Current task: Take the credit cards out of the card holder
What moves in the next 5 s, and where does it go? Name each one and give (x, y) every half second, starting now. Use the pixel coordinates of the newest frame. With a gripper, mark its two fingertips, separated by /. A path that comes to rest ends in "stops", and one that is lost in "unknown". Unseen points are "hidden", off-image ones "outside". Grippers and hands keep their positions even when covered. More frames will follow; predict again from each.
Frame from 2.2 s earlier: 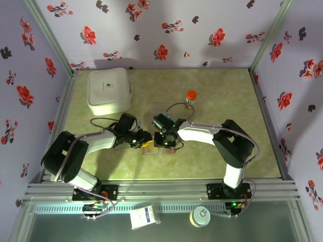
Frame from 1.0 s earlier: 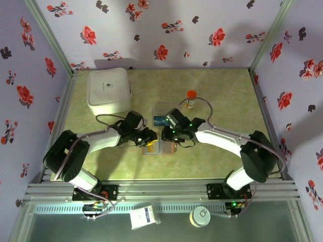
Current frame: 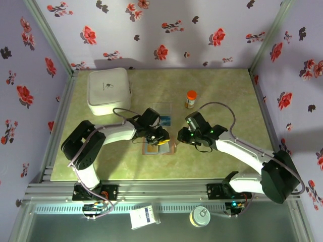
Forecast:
robot's left gripper: (166, 142)/(169, 140) (165, 140)/(170, 138) (162, 135)/(168, 132) (157, 137)/(164, 133) (149, 134)/(158, 128) (137, 124)/(148, 119) (118, 121)/(133, 116) (115, 122)/(130, 117) (119, 124)/(132, 118) (124, 126)/(135, 119) (130, 127)/(140, 120)
robot's right gripper: (180, 137)/(184, 138) (180, 136)/(184, 137) (173, 132)/(176, 134) (166, 130)/(170, 133) (167, 130)/(170, 133) (164, 132)/(168, 133) (157, 135)/(161, 136) (158, 137)/(162, 138) (161, 140)/(165, 141) (161, 140)/(165, 141) (163, 147)/(167, 148)

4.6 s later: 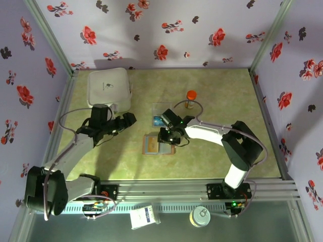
robot's left gripper: (126, 126)/(136, 119) (131, 128)/(141, 121) (136, 133)/(144, 128) (145, 139)/(147, 137) (148, 142)/(148, 142) (149, 143)/(149, 143) (150, 143)/(150, 143) (149, 144)/(149, 144) (149, 142)/(149, 142) (154, 141)/(154, 141) (153, 144)/(153, 144)

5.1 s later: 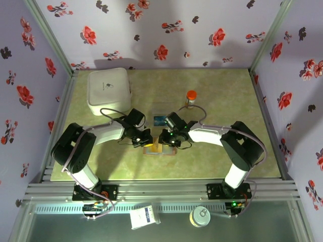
gold credit card: (156, 145) (156, 145) (156, 145) (156, 145) (156, 144) (162, 143) (166, 135) (165, 124) (163, 114) (162, 109) (163, 112)
robot's left gripper: (152, 144)/(152, 144) (152, 145)/(152, 145) (152, 145)/(152, 145) (152, 145)/(152, 145) (152, 145)/(152, 145) (152, 145)/(152, 145) (151, 140)/(151, 140) (145, 138)/(146, 138) (142, 137)/(142, 137) (140, 137)/(140, 137) (139, 137)/(139, 137)
robot's right gripper: (161, 142)/(164, 143) (160, 143)/(162, 144) (160, 143)/(162, 144) (159, 143)/(162, 144) (160, 141)/(161, 142) (165, 139)/(166, 139) (169, 132)/(169, 132) (167, 122)/(167, 122) (161, 111)/(161, 111) (161, 106)/(161, 106) (162, 112)/(162, 112)

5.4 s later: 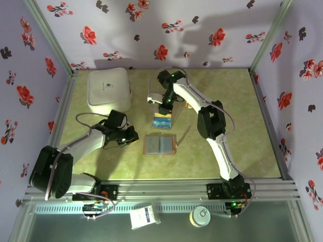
robot's left gripper: (138, 139)/(138, 139) (138, 139)/(138, 139) (140, 139)/(140, 139) (143, 138)/(143, 138) (145, 139)/(145, 139) (145, 140)/(145, 140) (146, 142)/(146, 142) (145, 144)/(145, 144) stops
robot's right gripper: (161, 115)/(161, 115) (162, 114)/(162, 112) (163, 109)/(163, 108) (166, 119)/(166, 118) (162, 127)/(162, 127) (164, 126)/(164, 126) (162, 130)/(163, 130) (155, 140)/(157, 140) (154, 143)/(157, 144) (155, 144)/(158, 145) (159, 146)/(162, 146)

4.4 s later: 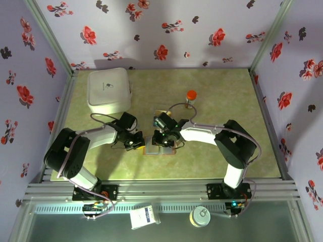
robot's left gripper: (144, 146)/(144, 146) (144, 146)/(144, 146) (144, 146)/(144, 146) (144, 146)/(144, 146) (144, 146)/(144, 146) (144, 141)/(145, 141) (149, 141)/(152, 140) (150, 144)/(153, 143) (152, 143)/(154, 142) (160, 141)/(162, 140) (168, 140)/(172, 138)
robot's right gripper: (154, 144)/(157, 144) (159, 145)/(162, 146) (154, 143)/(157, 144) (155, 144)/(158, 145) (157, 144)/(160, 145) (158, 144)/(160, 144) (158, 144)/(160, 145) (158, 144)/(160, 145) (159, 140)/(161, 141) (172, 135)/(174, 136) (178, 138)/(181, 139)

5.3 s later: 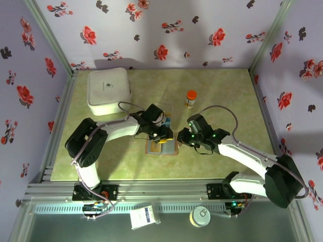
robot's left gripper: (167, 141)/(172, 139) (164, 140)/(168, 139) (152, 141)/(154, 140) (147, 144)/(150, 142) (144, 143)/(147, 142) (144, 141)/(146, 140) (146, 143)/(146, 143) (146, 143)/(146, 143) (146, 143)/(146, 143) (146, 142)/(146, 142) (149, 143)/(149, 143)
robot's right gripper: (179, 137)/(182, 138) (176, 140)/(179, 141) (164, 137)/(166, 138) (157, 134)/(160, 135) (157, 137)/(160, 138) (153, 138)/(156, 139) (153, 140)/(156, 141) (153, 142)/(156, 143) (155, 142)/(158, 143) (156, 141)/(159, 142) (157, 140)/(160, 141)

